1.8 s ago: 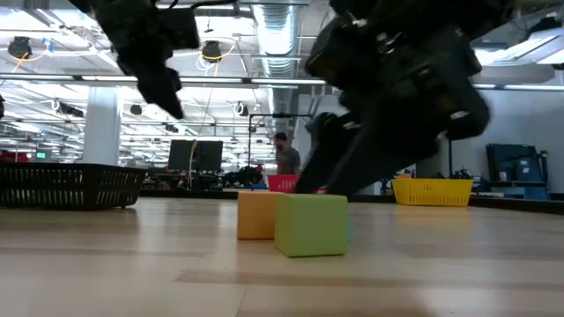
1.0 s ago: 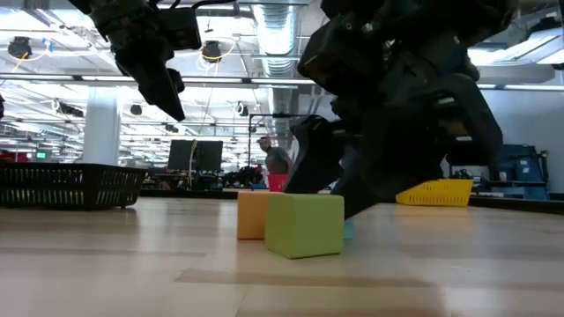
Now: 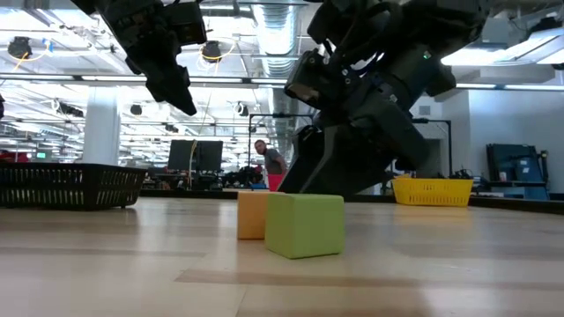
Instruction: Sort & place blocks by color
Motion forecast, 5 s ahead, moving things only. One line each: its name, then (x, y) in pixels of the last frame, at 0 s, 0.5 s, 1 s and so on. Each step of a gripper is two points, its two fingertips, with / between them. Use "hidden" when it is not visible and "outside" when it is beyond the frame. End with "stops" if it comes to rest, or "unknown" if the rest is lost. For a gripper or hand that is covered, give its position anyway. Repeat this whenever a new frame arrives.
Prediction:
green cube: (304, 225) (304, 225) (304, 225) (304, 225) (304, 225) (304, 225) (304, 225) (304, 225) (295, 226) (286, 152) (285, 38)
robot's left gripper: (193, 113)/(189, 103) (209, 103)/(205, 92) (202, 112)/(197, 105) (196, 116)/(199, 107) (160, 91)/(159, 72) (82, 102)/(56, 86) (53, 96)/(11, 72) (49, 97)/(7, 71) (70, 84)/(33, 57) (74, 77)/(40, 46) (137, 36)/outside
robot's right gripper: (306, 227)/(289, 214) (301, 226)/(288, 214) (323, 209)/(310, 203) (409, 115)/(408, 132) outside/(428, 17) outside/(352, 51) (267, 120)/(346, 154) (276, 151)/(359, 176) (248, 188)/(336, 210) (277, 212)/(312, 217) outside/(264, 12)

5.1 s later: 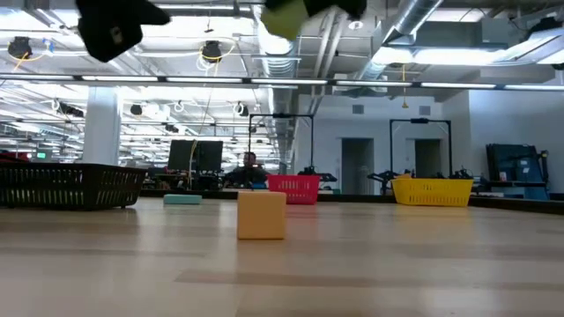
green cube: (285, 14) (296, 28) (285, 1) (278, 0) (281, 2) (282, 7) (240, 84) (155, 113) (86, 136) hidden hidden
robot's left gripper: (166, 23)/outside (233, 8)/outside (242, 29)/outside outside (290, 4)/outside (291, 15)/outside (250, 95)/(255, 77) (105, 132)/(113, 129) (77, 151)/(94, 147) (111, 153)/(124, 141) outside
robot's right gripper: (269, 8)/(277, 23) (292, 22)/(289, 39) outside outside outside/(272, 4) outside/(273, 11) (291, 33)/(293, 90) (285, 44)/(292, 92) (283, 46)/(290, 93) (283, 43)/(291, 92) (286, 38)/(293, 90)

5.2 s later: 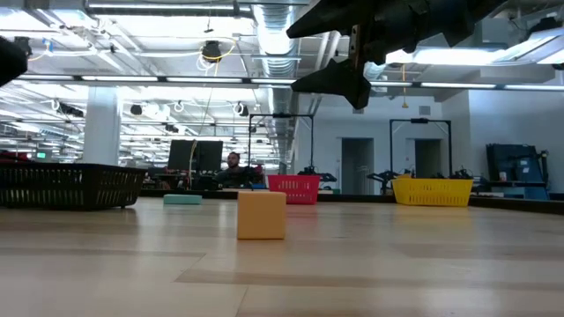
green cube: hidden hidden hidden (89, 108) (101, 144) (122, 166) hidden hidden hidden hidden hidden
orange cube: (262, 215) (262, 215) (262, 215) (262, 215) (262, 215) (262, 215) (262, 215) (262, 215) (262, 215) (262, 215) (267, 195)
robot's left gripper: outside outside outside (99, 121)/(96, 119) (107, 152)/(101, 153) (124, 174)/(115, 176) (129, 191)/(112, 195) (135, 148)/(103, 147) (164, 63)/(151, 13) (173, 88)/(164, 43) (177, 85)/(170, 40)
robot's right gripper: (287, 37)/(293, 89) (289, 35)/(294, 88) (291, 41)/(296, 92) (289, 36)/(295, 89) (291, 26)/(297, 85) outside/(304, 67) outside/(309, 65) outside/(305, 61) (297, 51)/(276, 104) (233, 187)/(240, 190) (241, 227)/(247, 226)

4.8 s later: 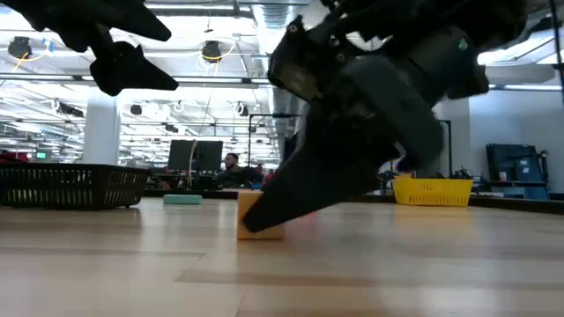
orange cube: (262, 215) (276, 166) (360, 142) (421, 147) hidden hidden hidden hidden hidden hidden hidden
robot's left gripper: (176, 87)/(169, 42) (178, 84)/(169, 41) (201, 96)/(200, 67) (215, 112)/(231, 89) (209, 118)/(232, 93) (208, 122)/(229, 98) (210, 122)/(229, 98) (211, 122)/(227, 99) (178, 94)/(198, 79) (176, 131)/(171, 132) (193, 189)/(185, 191)
robot's right gripper: (252, 229)/(253, 221) (253, 173)/(257, 185) (364, 102)/(370, 110) (412, 153)/(420, 152) (433, 189)/(440, 187) (428, 188)/(446, 182) (383, 141)/(405, 141) (292, 134)/(311, 148) (220, 121)/(230, 141) (209, 156)/(218, 169) (296, 136)/(299, 149)

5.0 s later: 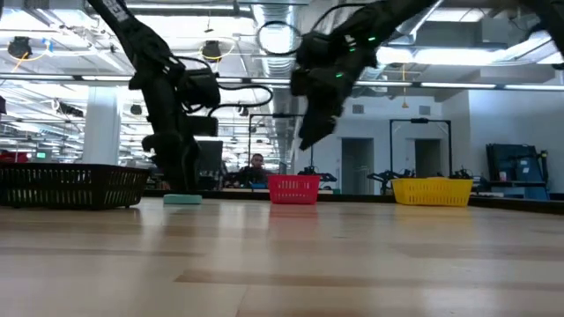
flat teal block: (182, 199) (182, 199) (199, 179) (230, 84) hidden hidden hidden hidden hidden (294, 51) (301, 108)
robot's left gripper: (193, 189)/(185, 191) (191, 200)/(184, 203) (181, 207)/(179, 208) (243, 96)/(245, 92) outside outside outside outside outside (238, 24)/outside (198, 52)/(205, 22)
robot's right gripper: (296, 136)/(299, 149) (322, 105)/(326, 119) (330, 57)/(334, 75) (338, 2)/(337, 25) outside outside outside outside outside (285, 5)/(287, 6) (307, 104)/(308, 106)

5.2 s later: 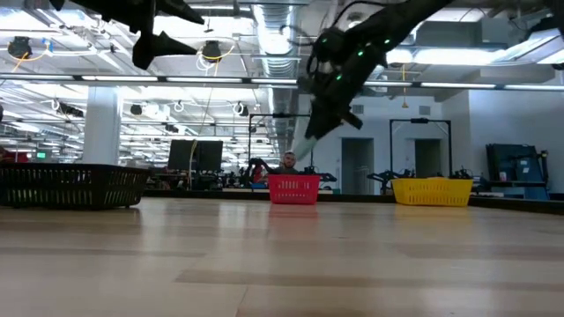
robot's left gripper: (196, 51)/(203, 24) (197, 50)/(203, 25) (196, 52)/(202, 26) (197, 47)/(201, 20) (191, 16)/outside (186, 13)/outside (175, 37)/(175, 36) (169, 51)/(169, 51) (147, 62)/(147, 62) (152, 84)/(152, 84) (155, 103)/(155, 103)
robot's right gripper: (307, 132)/(310, 134) (309, 149)/(312, 149) (306, 166)/(309, 166) (299, 169)/(311, 170) (302, 103)/(316, 110) (346, 28)/(349, 41) (399, 31)/(399, 31) (425, 64)/(424, 64) (429, 89)/(429, 89) (431, 114)/(431, 114) (432, 119)/(432, 120)

